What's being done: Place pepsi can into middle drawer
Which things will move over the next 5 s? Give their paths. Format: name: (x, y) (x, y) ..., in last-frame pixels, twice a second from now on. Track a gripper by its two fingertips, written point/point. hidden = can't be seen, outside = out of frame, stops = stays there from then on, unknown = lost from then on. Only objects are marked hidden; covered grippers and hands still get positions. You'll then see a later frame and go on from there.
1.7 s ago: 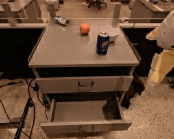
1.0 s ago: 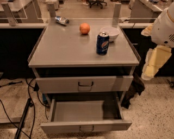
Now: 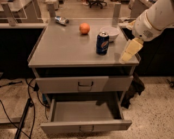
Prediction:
robot gripper: (122, 62)/(127, 27) (124, 61)/(132, 27) (125, 59)/(136, 27) (120, 53)/(134, 26) (116, 48)/(132, 25) (110, 49)/(124, 27) (104, 50)/(117, 30) (99, 51)/(111, 31) (95, 50)/(106, 31) (96, 48)/(102, 34) (97, 45)/(100, 37)

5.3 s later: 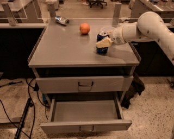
blue pepsi can: (103, 43) (106, 44) (111, 45) (118, 54) (119, 63) (117, 73) (112, 89) (111, 90) (108, 93) (103, 95) (100, 99)
robot gripper: (97, 45)/(100, 37) (100, 46)/(104, 37) (105, 48)/(109, 37) (110, 57)/(115, 45) (112, 65)/(117, 53) (110, 76)/(114, 64) (104, 92)/(109, 81) (104, 93)/(108, 82) (102, 97)/(106, 85) (97, 100)/(101, 88) (94, 103)/(97, 92)

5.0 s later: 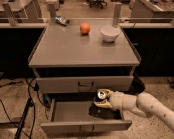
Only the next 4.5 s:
blue pepsi can: (100, 99) (98, 103) (98, 103) (97, 104) (97, 105) (95, 105) (94, 106) stops
robot gripper: (94, 103)/(97, 92) (93, 107)/(96, 96) (93, 108)/(95, 97) (92, 108)/(95, 98) (92, 109)/(94, 99) (91, 110)/(93, 100) (89, 110)/(92, 100) (89, 111)/(91, 101) (89, 111)/(91, 101) (89, 111)/(92, 100)

